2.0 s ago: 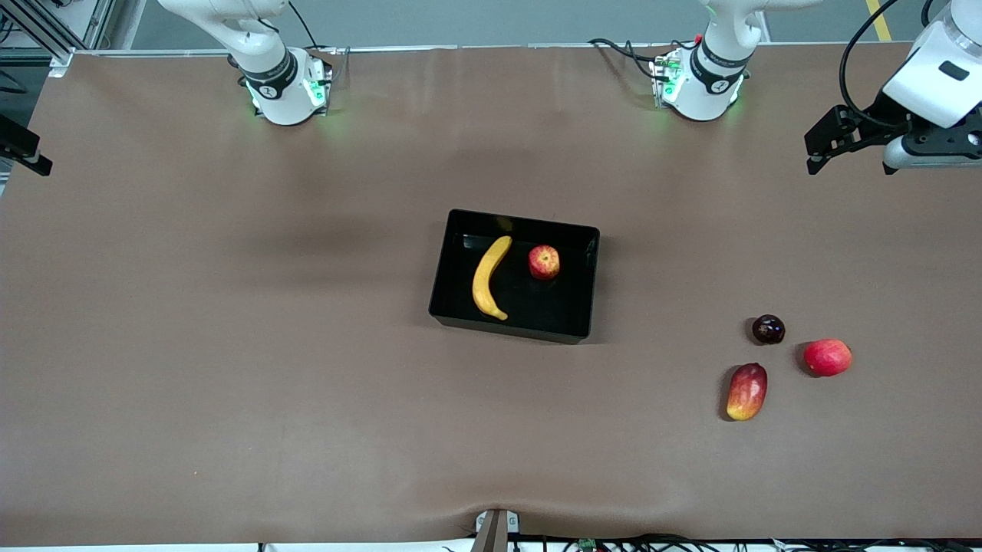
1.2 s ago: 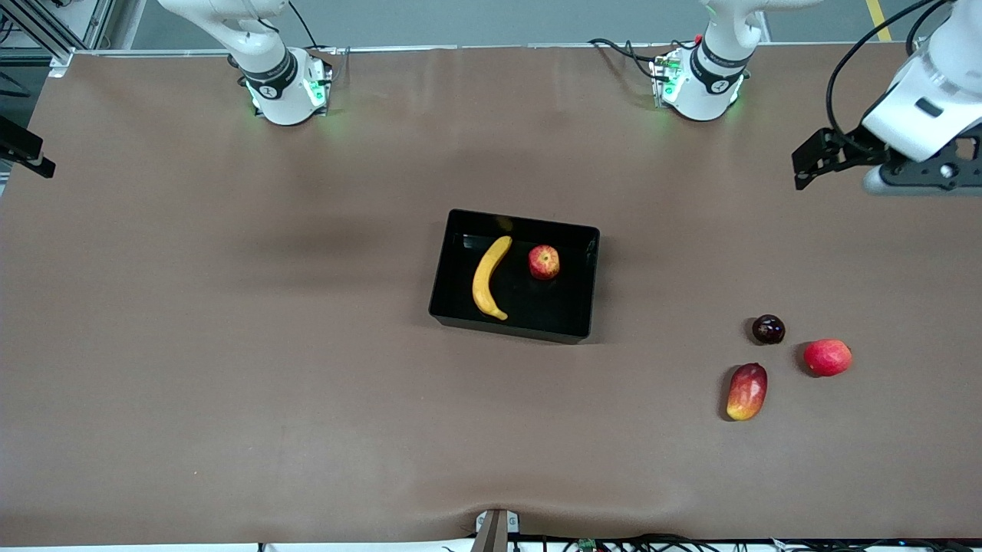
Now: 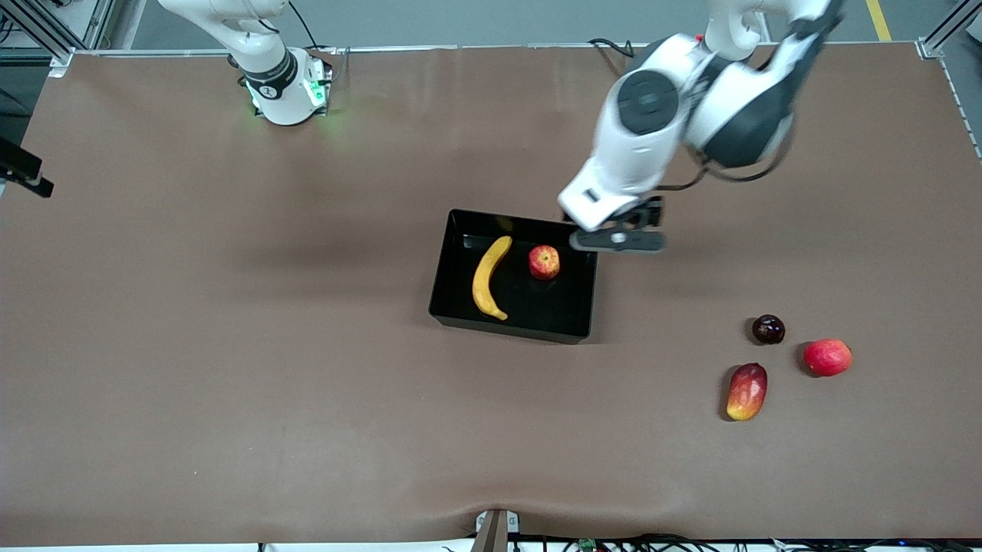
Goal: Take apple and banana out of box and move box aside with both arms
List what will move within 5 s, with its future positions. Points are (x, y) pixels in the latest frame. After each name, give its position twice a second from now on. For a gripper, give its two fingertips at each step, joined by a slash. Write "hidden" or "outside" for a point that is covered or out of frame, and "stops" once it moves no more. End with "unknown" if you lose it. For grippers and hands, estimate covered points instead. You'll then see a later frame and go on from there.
red-yellow apple: (543, 262) (543, 262) (543, 262) (543, 262) (543, 262) (550, 268) (593, 277) (646, 291) (680, 311) (724, 337) (767, 362)
robot's left gripper: (578, 227)/(629, 230) (529, 248)/(573, 247) (522, 257)/(564, 254) (521, 257)/(561, 254) (529, 260)/(556, 257) (529, 265)/(558, 262) (559, 267)/(593, 264) (633, 288)/(669, 288) (675, 301)/(712, 304) (725, 321)/(762, 328) (762, 349)/(798, 358)

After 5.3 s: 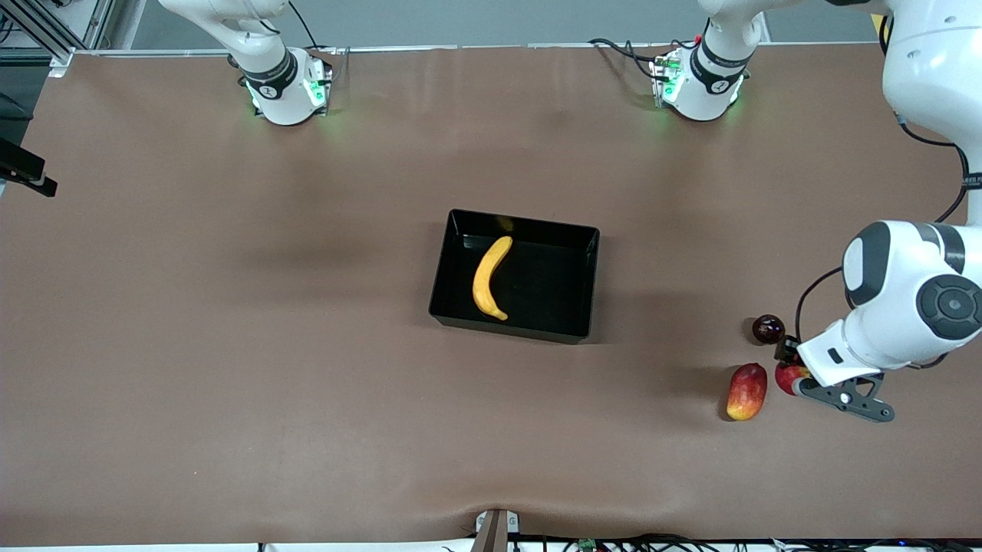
red-yellow apple: (793, 377) (795, 396) stops
robot's left gripper: (784, 364)/(820, 376) (786, 384)/(821, 397) (789, 392)/(823, 404) (783, 391)/(815, 403) (790, 395)/(837, 411) (779, 386)/(830, 403) (681, 354)/(731, 364) (552, 305)/(599, 311) (495, 292)/(537, 300) (474, 285)/(513, 292) (467, 281)/(504, 287)

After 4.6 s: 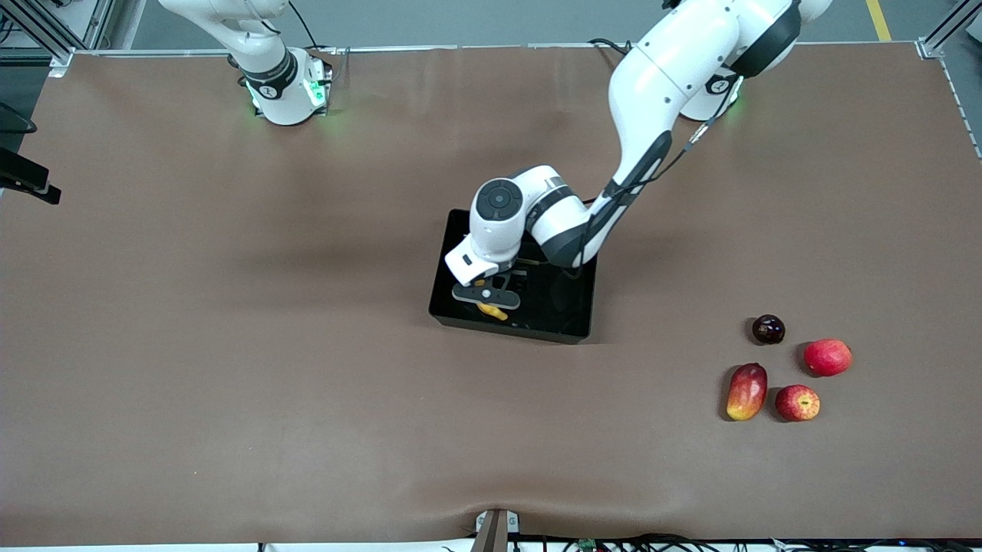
yellow banana: (488, 279) (488, 279) (495, 286) (535, 300) (575, 314) (616, 329) (675, 337) (698, 343) (701, 347) (704, 350) (708, 352)
robot's left gripper: (470, 283)/(510, 290) (468, 281)/(504, 287) (476, 291)/(492, 294) (480, 292)/(496, 295) (506, 298)/(524, 301) (597, 322)/(616, 326) (664, 332)/(682, 337) (672, 335)/(689, 342) (687, 342)/(703, 349) stops
robot's right gripper: outside/(56, 198) outside/(57, 199) outside/(58, 200) (10, 218)/(76, 215) (69, 255)/(126, 251) (116, 260)/(165, 252) (174, 255)/(222, 253) (263, 248)/(312, 253) (351, 251)/(397, 255) (405, 252)/(448, 259) (427, 262)/(465, 267)

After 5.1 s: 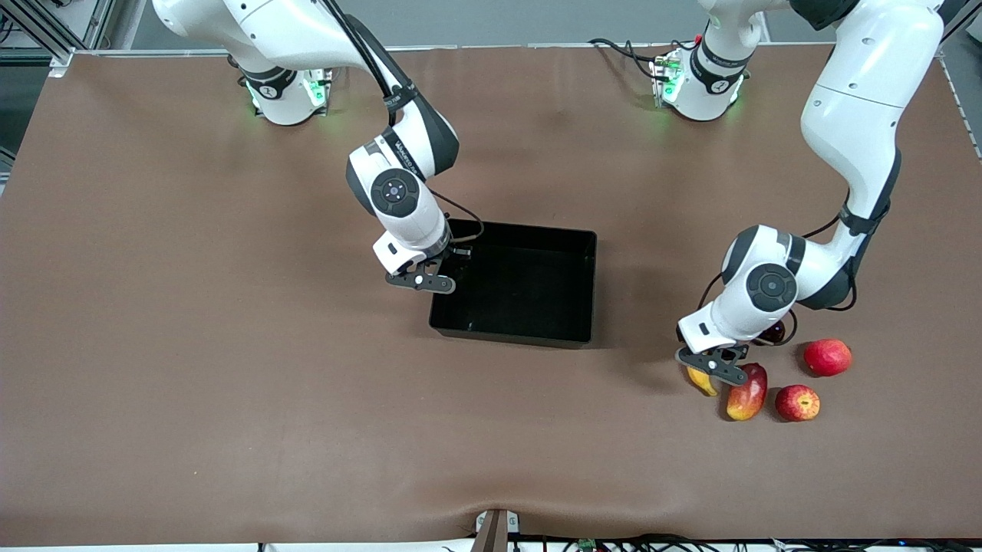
black rectangular box: (514, 284) (517, 285) (496, 287) (476, 289) (425, 289) (341, 287) (256, 284) (221, 284) (214, 285) stops
robot's left gripper: (689, 347)/(706, 355) (693, 352)/(736, 367) (698, 342)/(747, 353) (707, 319)/(760, 325) (726, 287)/(784, 289) (757, 269)/(820, 269) (775, 246)/(842, 244) (789, 206)/(857, 203) (805, 189)/(874, 186) (811, 187)/(880, 182) (800, 185)/(867, 182)
robot's right gripper: (428, 263)/(464, 267) (442, 273)/(447, 274) (441, 278)/(443, 278) (417, 278)/(420, 278) (343, 269)/(345, 270) (251, 270)/(254, 271) (162, 271)/(165, 272) (129, 273)/(131, 273) (122, 278)/(124, 278) (131, 279)/(133, 279) (135, 276)/(143, 277)

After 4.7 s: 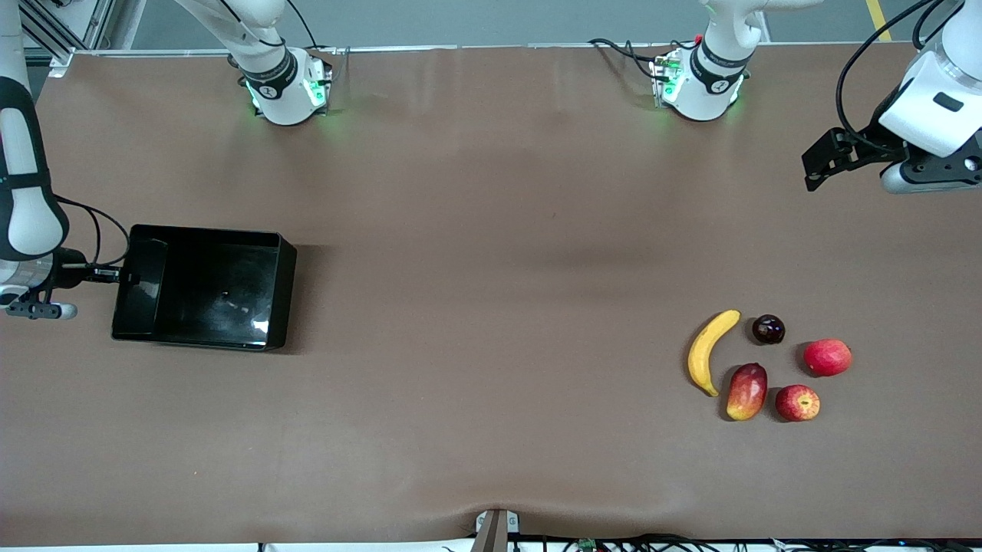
robot's right gripper: (133, 279)/(135, 279) (132, 276)/(147, 276) (78, 282)/(113, 281) outside/(27, 301) (2, 302)/(51, 302) (27, 265)/(85, 275) (42, 226)/(100, 235) (26, 202)/(86, 211) (14, 197)/(78, 202) stops

